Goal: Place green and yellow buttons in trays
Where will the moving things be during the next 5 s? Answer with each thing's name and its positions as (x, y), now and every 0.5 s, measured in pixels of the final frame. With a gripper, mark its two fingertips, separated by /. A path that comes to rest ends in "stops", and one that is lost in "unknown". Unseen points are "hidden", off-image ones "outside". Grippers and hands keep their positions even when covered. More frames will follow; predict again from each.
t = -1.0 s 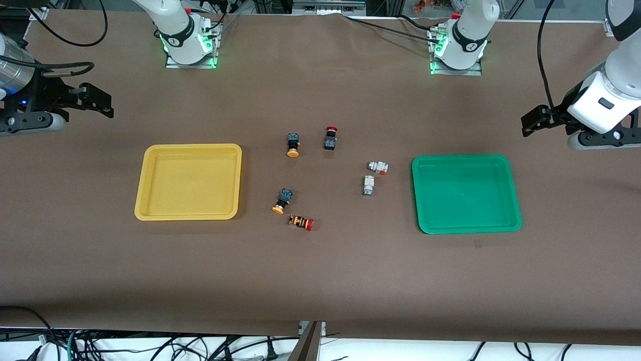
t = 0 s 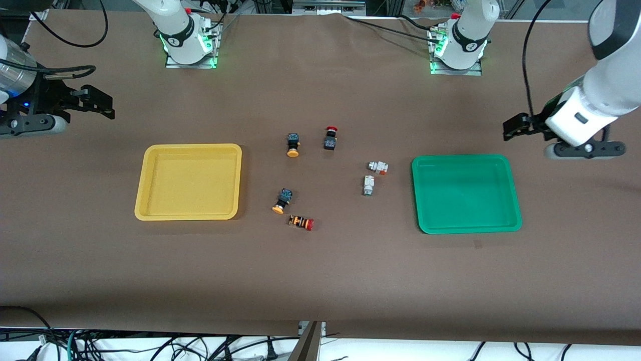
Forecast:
yellow push button: (292, 145) (292, 145) (292, 145) (292, 145) (292, 145) (290, 145) hidden (193, 185) (168, 185) hidden hidden
green button with white body: (369, 186) (369, 186) (369, 186) hidden hidden hidden hidden hidden (447, 189) stops
robot's left gripper: (507, 137)/(544, 136) (440, 164)/(472, 167) (378, 180)/(406, 183) (356, 180)/(380, 184) (364, 182)/(374, 183) (422, 188)/(432, 188) (439, 190)/(456, 190) (406, 179)/(433, 169) (377, 180)/(394, 158) (367, 177)/(379, 156) (373, 171)/(378, 164)
robot's right gripper: (71, 119)/(111, 116) (96, 139)/(133, 135) (187, 161)/(219, 160) (257, 153)/(285, 153) (280, 146)/(305, 145) (282, 145)/(297, 144) (259, 163)/(271, 162) (189, 183)/(201, 182) (162, 181)/(176, 182) (206, 185)/(233, 189) (269, 189)/(292, 199)

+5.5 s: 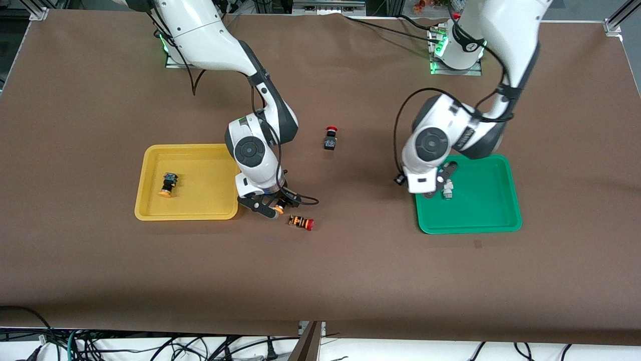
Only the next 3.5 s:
yellow push button: (282, 202) (271, 201) (233, 196) (207, 185) stops
robot's left gripper: (405, 174)/(412, 167) (456, 181)/(465, 177) (462, 181)/(486, 176) (506, 166)/(544, 164) (545, 146)/(587, 148) (531, 131)/(572, 133) stops
robot's right gripper: (273, 196)/(293, 205) (275, 201)/(286, 205) (222, 189)/(235, 191) (200, 180)/(212, 179) (167, 188)/(197, 186) (125, 163)/(162, 160) (73, 138)/(115, 133) (64, 115)/(106, 110)

